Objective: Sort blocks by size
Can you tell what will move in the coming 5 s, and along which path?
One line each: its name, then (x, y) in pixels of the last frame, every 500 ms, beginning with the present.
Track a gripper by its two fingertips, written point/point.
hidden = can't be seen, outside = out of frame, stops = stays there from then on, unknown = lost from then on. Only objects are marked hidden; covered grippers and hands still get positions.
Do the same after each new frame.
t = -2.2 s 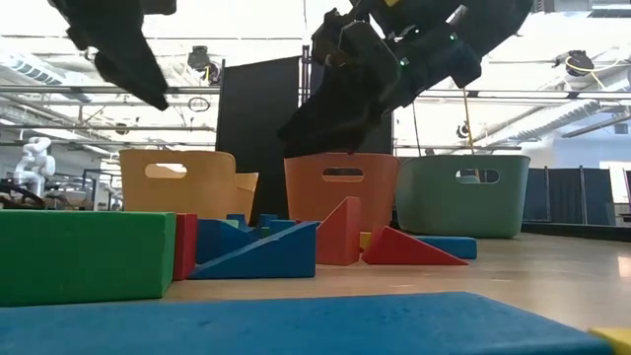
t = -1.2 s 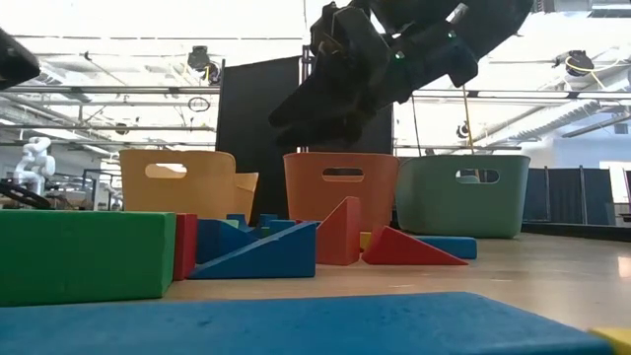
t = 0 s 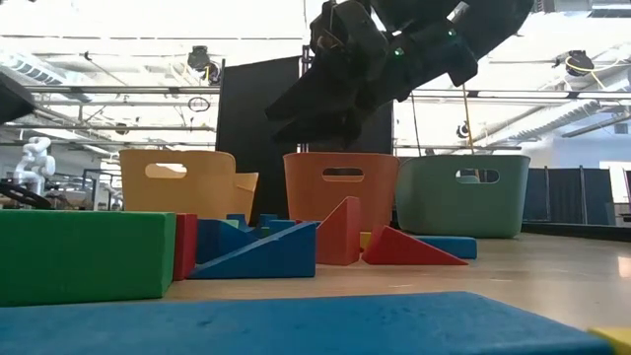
small red block: hidden hidden hidden hidden hidden hidden (106, 159) (169, 113) (197, 107) (207, 126) hidden
robot's left gripper: outside outside (26, 204)/outside (26, 243)/outside (13, 254)/outside (53, 214)/outside (140, 162)/(114, 163) (183, 114)/(182, 110) (199, 99)/(211, 105) (204, 125)/(217, 128) (202, 169)/(214, 172)
robot's right gripper: (266, 115)/(273, 137) (266, 115)/(273, 136) (266, 115)/(273, 137) (267, 117)/(274, 138) (267, 117)/(274, 138) (267, 117)/(274, 138) (271, 124)/(277, 144) (276, 132)/(280, 149) (290, 164)/(293, 171) (292, 170)/(294, 170) (294, 173)/(296, 173)

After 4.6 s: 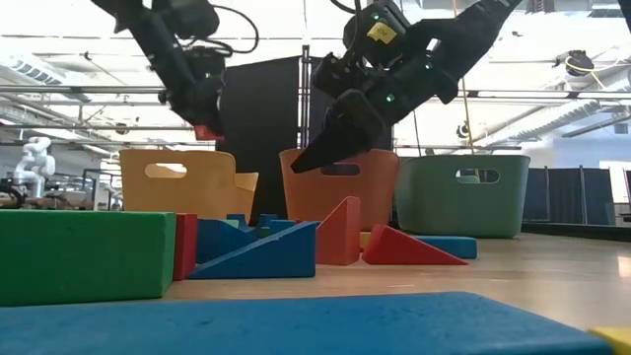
robot's left gripper: (208, 132)/(221, 134) (200, 176)/(213, 178) (190, 195)/(208, 198) (193, 161)/(211, 160) (188, 116)/(193, 92) (132, 118)/(133, 73) outside outside outside outside outside
robot's right gripper: (292, 171)/(295, 171) (295, 174)/(298, 174) (295, 174)/(298, 175) (294, 173)/(297, 174) (294, 172)/(295, 172) (291, 168)/(291, 167) (281, 153)/(282, 148) (275, 141)/(278, 136) (275, 143)/(276, 140) (268, 133)/(269, 129) (272, 140)/(272, 135)

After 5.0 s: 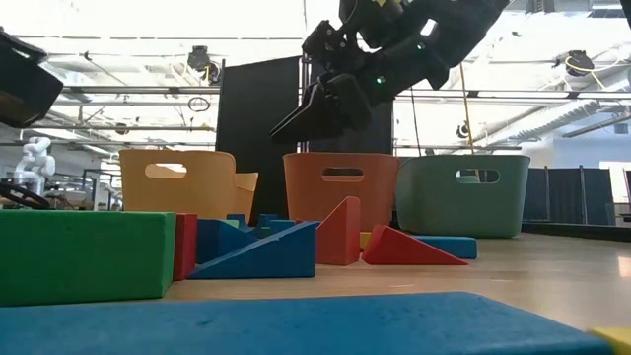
yellow arch block: hidden (18, 141) (76, 127) (149, 107) (188, 85) (208, 110) hidden hidden hidden hidden hidden
robot's left gripper: outside outside (81, 127)/(86, 125) (141, 121)/(145, 119) (193, 76)/(197, 73) (204, 112)/(207, 111) (211, 163)/(214, 163) (212, 188)/(215, 189) (213, 193)/(218, 194) (199, 185)/(208, 188) (222, 145)/(224, 144)
robot's right gripper: (272, 140)/(272, 135) (272, 140)/(272, 135) (273, 141)/(272, 136) (273, 140)/(272, 136) (271, 138)/(271, 133) (271, 138)/(271, 134) (272, 140)/(272, 135) (274, 143)/(273, 138) (274, 142)/(272, 136) (277, 146)/(277, 141) (286, 160)/(286, 156)

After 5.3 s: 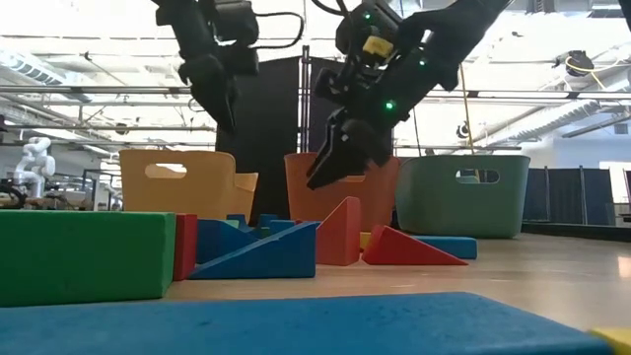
blue arch block: (252, 227) (252, 227) (252, 227) (252, 227) (252, 227) (252, 225) (251, 205) (260, 145) (250, 111) (236, 124) hidden
robot's left gripper: (235, 136)/(230, 133) (259, 130)/(240, 128) (257, 175)/(227, 175) (251, 219)/(222, 224) (250, 225)/(227, 231) (243, 227)/(233, 229) (242, 204)/(232, 205) (248, 145)/(242, 144) (238, 113)/(236, 113) (221, 126)/(222, 127) (204, 157)/(206, 158)
robot's right gripper: (309, 186)/(309, 176) (337, 189)/(332, 176) (364, 175)/(352, 165) (395, 190)/(385, 176) (401, 189)/(392, 174) (401, 189)/(392, 172) (405, 191)/(396, 174) (410, 193)/(400, 177) stops

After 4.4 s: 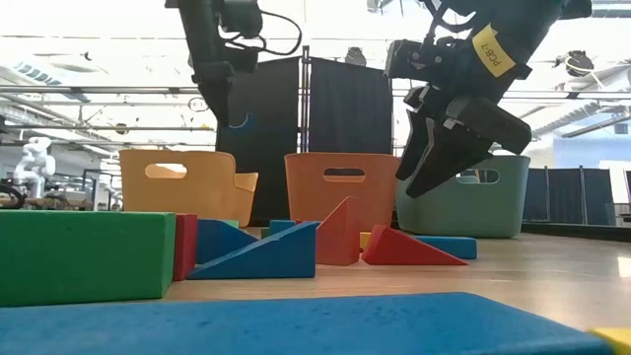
yellow plastic bin: (187, 191) (187, 191) (187, 191) (187, 191) (188, 191) (189, 191) (190, 190) (194, 187) (194, 187) (197, 188) (213, 191)
robot's left gripper: (223, 125)/(224, 126) (207, 153)/(210, 154) (199, 164)/(202, 165) (198, 165)/(202, 166) (196, 163)/(204, 166) (218, 160)/(223, 161) (231, 147)/(233, 148) (228, 132)/(232, 134) (195, 89)/(182, 77) (171, 189)/(158, 195) (216, 194)/(215, 200)
robot's right gripper: (410, 193)/(400, 177) (409, 193)/(400, 177) (409, 193)/(400, 177) (409, 193)/(401, 178) (382, 180)/(376, 168) (328, 187)/(324, 182) (313, 193)/(310, 187) (310, 176)/(304, 173) (310, 174)/(304, 172) (309, 173)/(303, 171) (313, 176)/(308, 175)

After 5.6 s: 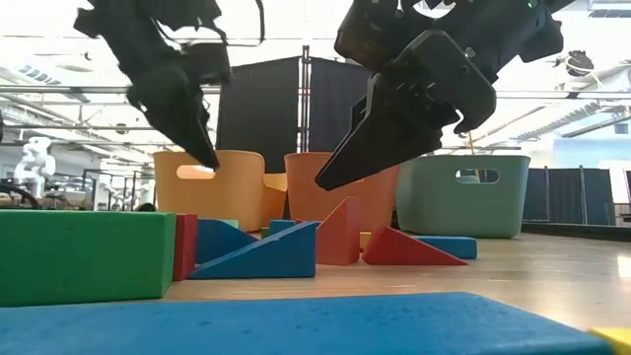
red arch block: (126, 247) (126, 247) (127, 246) (128, 245) (130, 245) (165, 212) (196, 157) (210, 128) (224, 100) hidden (205, 169)
robot's left gripper: (216, 168)/(212, 168) (198, 132)/(180, 113) (170, 163)/(127, 131) (152, 227)/(96, 224) (150, 239)/(122, 241) (181, 208)/(166, 205) (206, 156)/(203, 148) (226, 94)/(229, 86) (224, 98)/(230, 93) (217, 145)/(225, 144) (217, 175)/(226, 175)
robot's right gripper: (321, 183)/(318, 181) (325, 181)/(322, 182) (345, 176)/(335, 177) (347, 174)/(337, 173) (346, 175)/(337, 174) (346, 175)/(337, 174) (346, 175)/(337, 174) (347, 176)/(336, 173) (342, 177)/(333, 174) (336, 180)/(328, 174) (328, 186)/(320, 175)

